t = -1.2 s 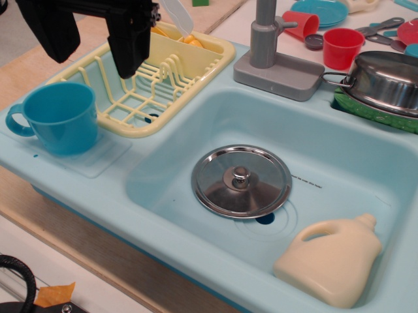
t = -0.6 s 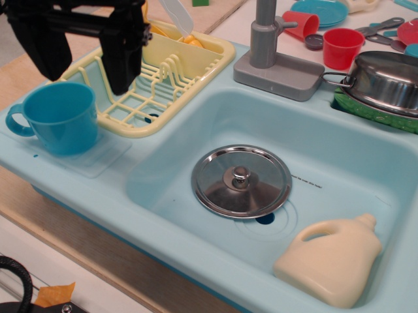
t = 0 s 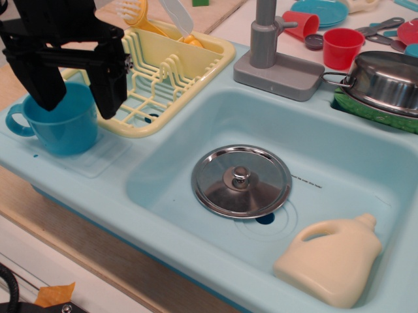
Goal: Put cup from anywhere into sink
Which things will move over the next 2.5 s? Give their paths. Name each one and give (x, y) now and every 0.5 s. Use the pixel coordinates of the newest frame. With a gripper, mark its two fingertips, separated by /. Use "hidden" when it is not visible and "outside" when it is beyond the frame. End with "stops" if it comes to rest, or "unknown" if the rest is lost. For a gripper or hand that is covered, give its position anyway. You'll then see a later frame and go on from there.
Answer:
blue plastic cup: (57, 118) (53, 122) (48, 120) (110, 131) (214, 159) (297, 181)
black gripper: (50, 108)/(108, 117) (58, 131)/(96, 137) (65, 131)/(87, 137) (116, 130)/(143, 137) (202, 142)/(238, 150) (272, 151)/(315, 160)

